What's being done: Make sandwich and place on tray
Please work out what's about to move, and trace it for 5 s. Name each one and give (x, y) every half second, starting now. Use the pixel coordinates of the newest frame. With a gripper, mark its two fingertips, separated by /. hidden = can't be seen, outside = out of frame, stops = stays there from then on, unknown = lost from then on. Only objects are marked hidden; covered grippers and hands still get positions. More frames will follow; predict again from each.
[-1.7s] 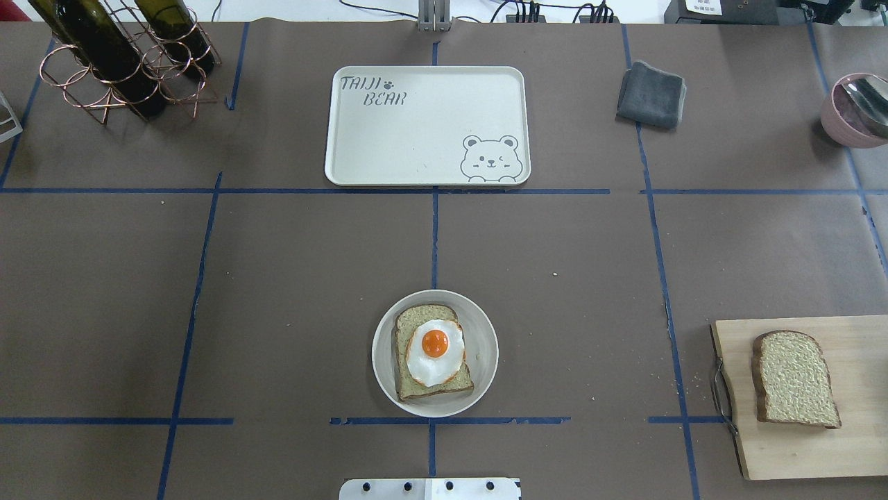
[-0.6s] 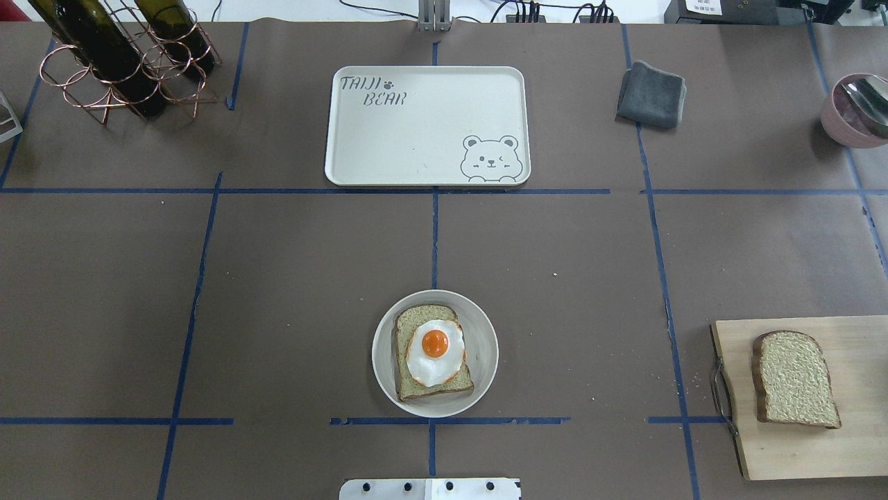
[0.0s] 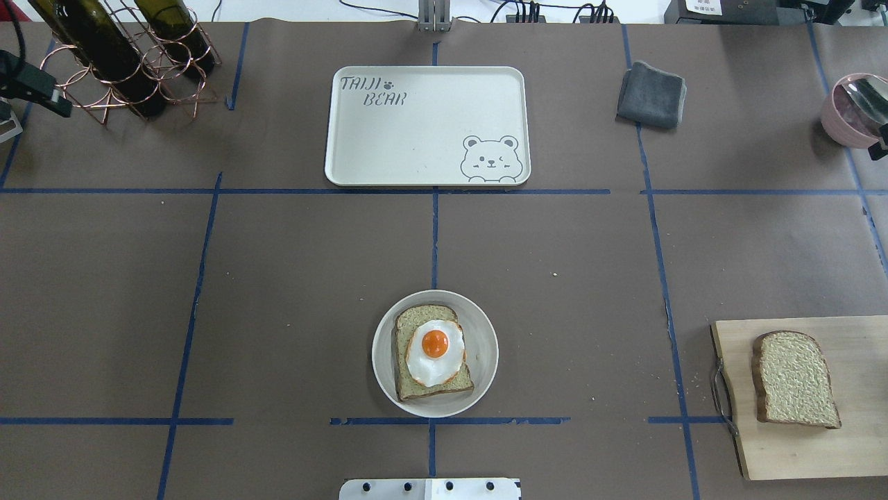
plain bread slice: (795, 379) (795, 379) (795, 379) (795, 379) (795, 379) (795, 379) (795, 379) (796, 379) (803, 381) (790, 376) (775, 354)
robot's left gripper: (7, 115)/(63, 113) (150, 162)/(202, 149) (205, 192)/(257, 175) (242, 217)/(294, 198) (263, 233)/(314, 214) stops
robot's right gripper: (877, 155)/outside (837, 185)/outside (824, 255)/(877, 260) (834, 322)/(886, 324) (816, 355)/(867, 355) (809, 374)/(852, 373) (813, 384)/(844, 383) (816, 388)/(845, 387) (824, 389)/(830, 389) (815, 384)/(820, 384) (804, 359)/(807, 359)

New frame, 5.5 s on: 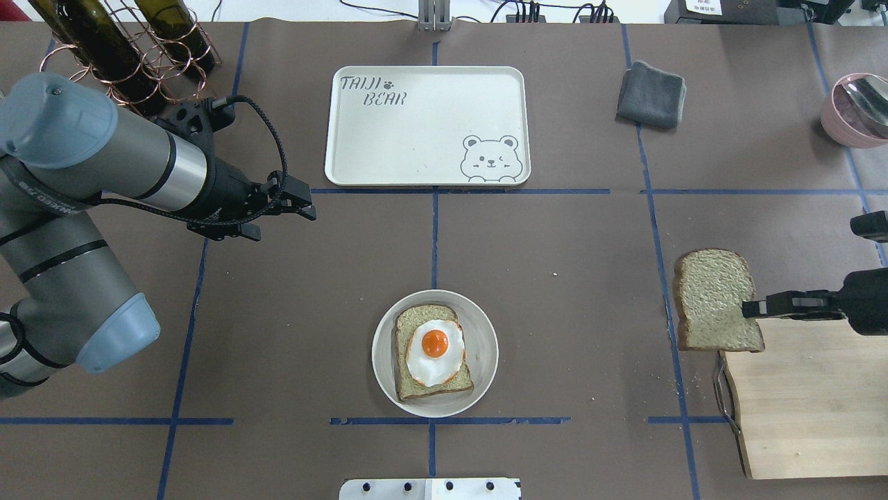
plain bread slice: (716, 301) (586, 270) (457, 314) (425, 334) (429, 336) stops
robot's left gripper: (261, 234)/(312, 215) (261, 233)/(311, 215) (259, 235)/(308, 217) (259, 236)/(308, 218) (261, 236)/(310, 218) (262, 236)/(312, 218) (275, 253)/(324, 236) (324, 308)/(361, 295) (351, 349)/(379, 340) (364, 366)/(385, 360) (375, 376)/(391, 371)
robot's right gripper: (744, 309)/(746, 309) (615, 269)/(617, 269) (481, 322)/(484, 323) (452, 338)/(456, 338) (458, 341)/(462, 341) (459, 344)/(466, 345) (452, 321)/(492, 326) (493, 268)/(548, 279) (530, 243)/(587, 250) (540, 238)/(597, 244) (541, 236)/(599, 242)

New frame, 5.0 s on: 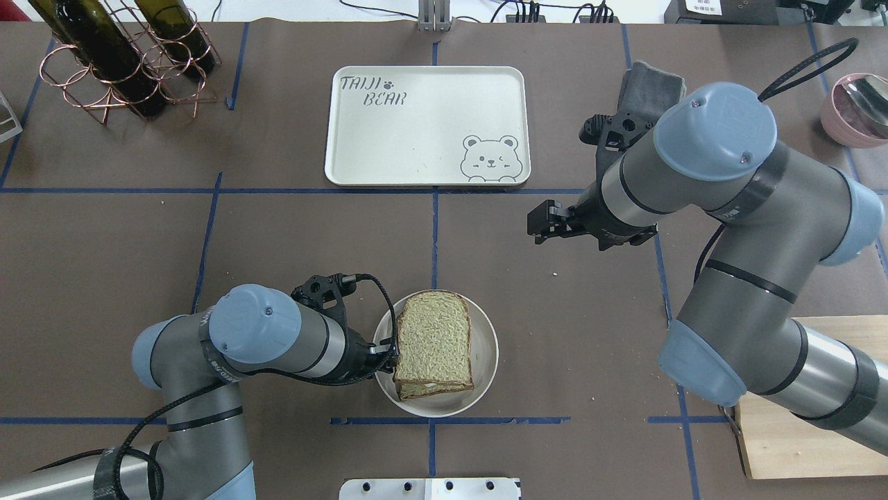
plain bread slice: (433, 340) (439, 337) (451, 317) (452, 257) (448, 191) (435, 148) (421, 110) (418, 97) stops
round white plate: (434, 353) (440, 351) (448, 333) (452, 275) (446, 210) (436, 166) (426, 126) (424, 112) stops
bread slice with fried egg: (433, 353) (437, 350) (444, 331) (449, 276) (445, 213) (435, 169) (425, 130) (424, 117) stops
robot's left gripper: (375, 376)/(391, 371) (384, 371)/(386, 370) (389, 351)/(392, 350) (392, 301)/(395, 300) (402, 241)/(404, 239) (395, 182)/(396, 180) (403, 158)/(404, 156) (407, 158)/(408, 154) (400, 171)/(408, 148) (367, 185)/(383, 156) (259, 208)/(301, 174)
robot's right gripper: (541, 236)/(599, 242) (556, 227)/(614, 233) (621, 232)/(681, 227) (708, 225)/(768, 211) (818, 220)/(876, 202) outside outside outside outside outside outside

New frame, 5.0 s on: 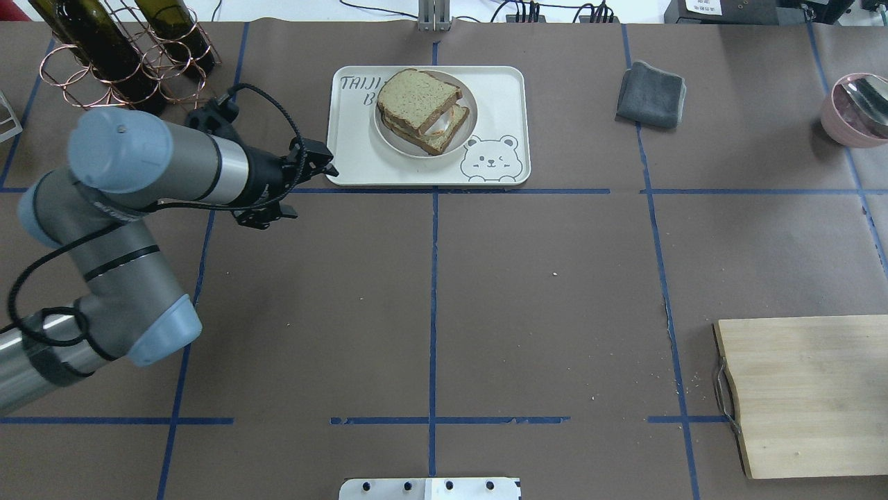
robot's left gripper: (264, 209)/(305, 175) (129, 152)/(186, 135) outside/(48, 127) outside outside outside outside stops

